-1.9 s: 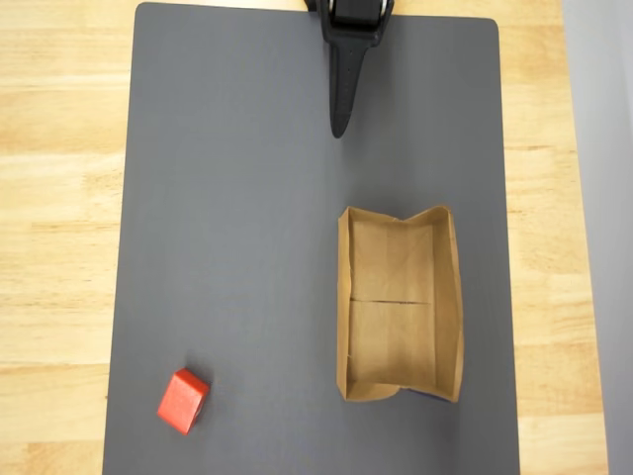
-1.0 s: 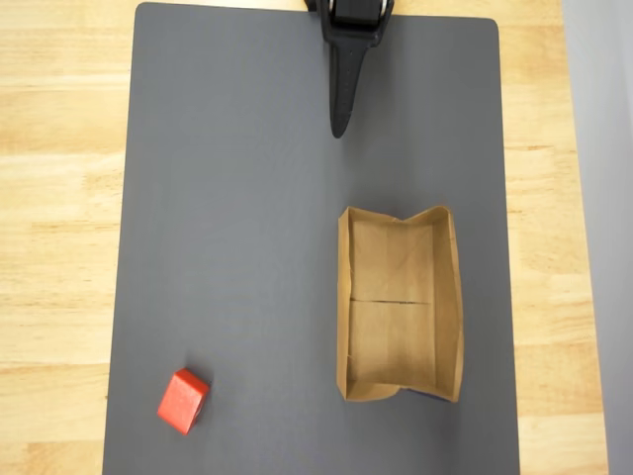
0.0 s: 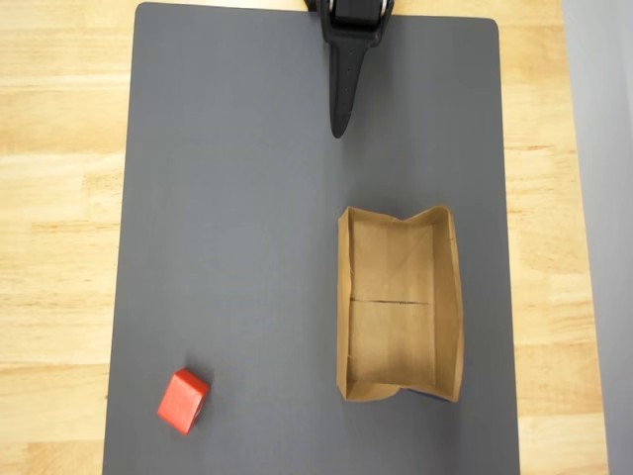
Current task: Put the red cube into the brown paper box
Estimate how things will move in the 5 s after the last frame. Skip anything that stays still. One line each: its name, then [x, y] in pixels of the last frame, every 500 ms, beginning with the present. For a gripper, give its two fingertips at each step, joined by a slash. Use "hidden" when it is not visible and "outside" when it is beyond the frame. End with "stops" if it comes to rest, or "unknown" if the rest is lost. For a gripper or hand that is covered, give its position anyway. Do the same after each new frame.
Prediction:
black robot gripper: [337, 137]/[335, 134] [337, 137]/[335, 134] [337, 137]/[335, 134] [337, 137]/[335, 134] [337, 137]/[335, 134] [337, 137]/[335, 134] [337, 137]/[335, 134] [337, 137]/[335, 134] [337, 137]/[335, 134] [332, 137]/[330, 134] [284, 156]/[295, 135]

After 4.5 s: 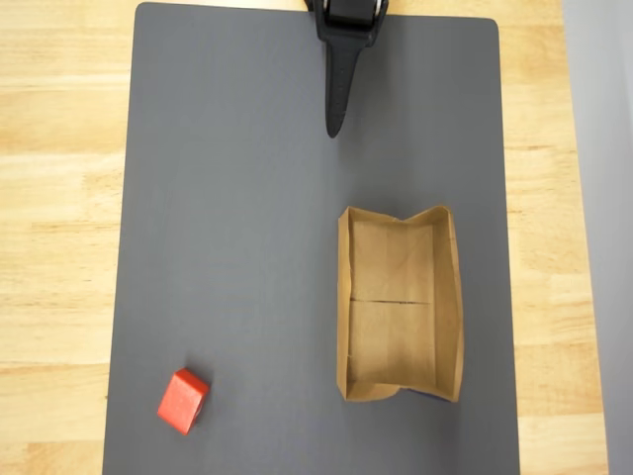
black robot gripper: [332, 137]/[330, 134] [284, 156]/[295, 135] [231, 202]/[255, 161] [175, 286]/[208, 226] [118, 371]/[160, 290] [93, 432]/[141, 339] [151, 437]/[176, 356] [167, 424]/[188, 356] [165, 412]/[184, 354] [160, 423]/[184, 354] [173, 415]/[191, 355]

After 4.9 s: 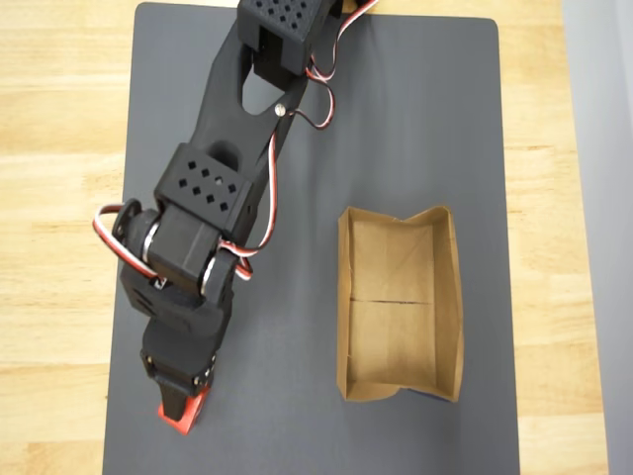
red cube: [184, 401] [184, 401] [184, 401] [184, 401] [185, 402] [186, 403] [186, 403] [186, 403] [186, 403] [193, 412] [199, 423]
black robot gripper: [174, 419]/[193, 356] [169, 402]/[185, 350] [162, 402]/[177, 346] [142, 448]/[167, 358] [163, 438]/[180, 361] [178, 419]/[187, 362] [170, 420]/[180, 358] [167, 418]/[175, 358] [135, 404]/[146, 336] [167, 401]/[174, 353] [171, 428]/[178, 358]

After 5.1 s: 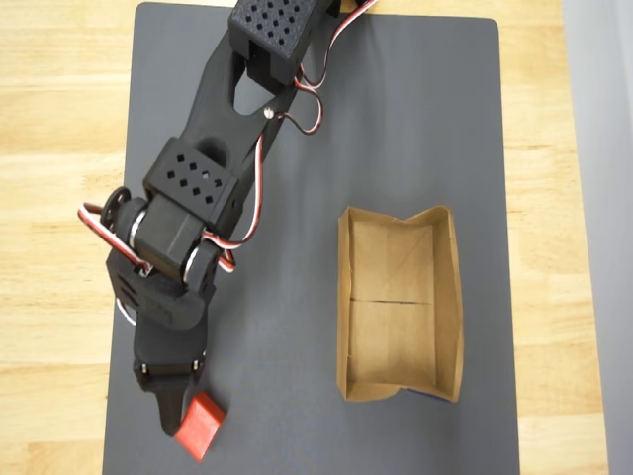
red cube: [200, 426] [200, 426] [200, 426] [199, 424] [185, 412] [181, 407] stops
black robot gripper: [170, 434]/[178, 358] [175, 461]/[181, 370] [200, 461]/[196, 378] [211, 454]/[205, 381] [208, 431]/[201, 376] [192, 439]/[190, 364] [172, 437]/[175, 363] [169, 435]/[173, 366] [174, 440]/[175, 367] stops

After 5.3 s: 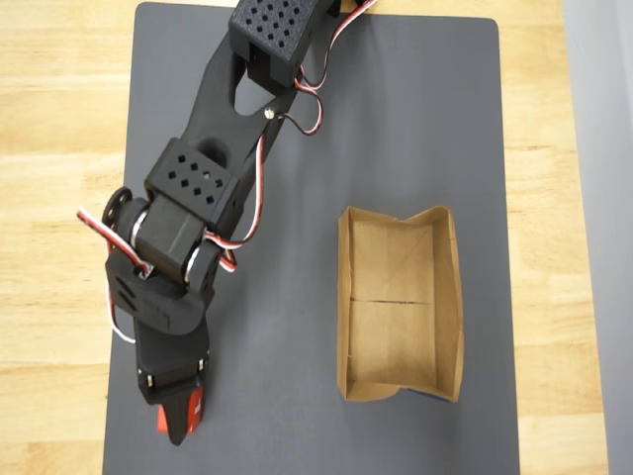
red cube: [181, 407] [180, 404] [179, 401] [184, 385] [175, 381] [205, 388] [324, 340] [366, 300] [385, 265] stops
black robot gripper: [177, 444]/[174, 366] [181, 434]/[177, 370] [181, 427]/[177, 371] [184, 414]/[181, 362] [171, 415]/[172, 359] [199, 421]/[203, 364] [330, 369]/[323, 315] [391, 359]/[367, 287] [429, 364]/[386, 267] [364, 299]/[338, 240] [331, 155]/[327, 155]

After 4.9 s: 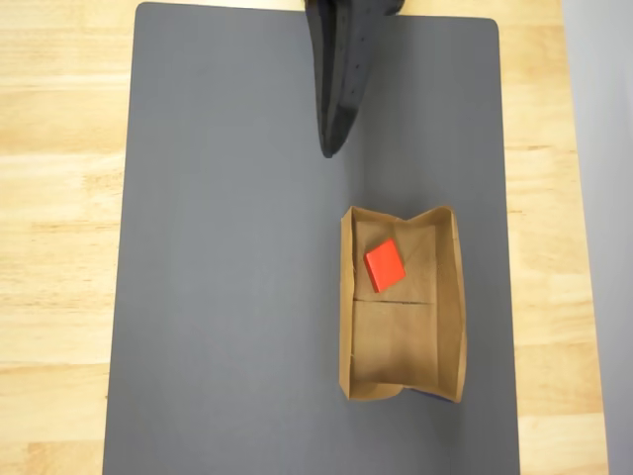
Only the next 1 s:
black robot gripper: [330, 155]/[326, 155] [333, 151]/[329, 151] [333, 139]/[330, 137]

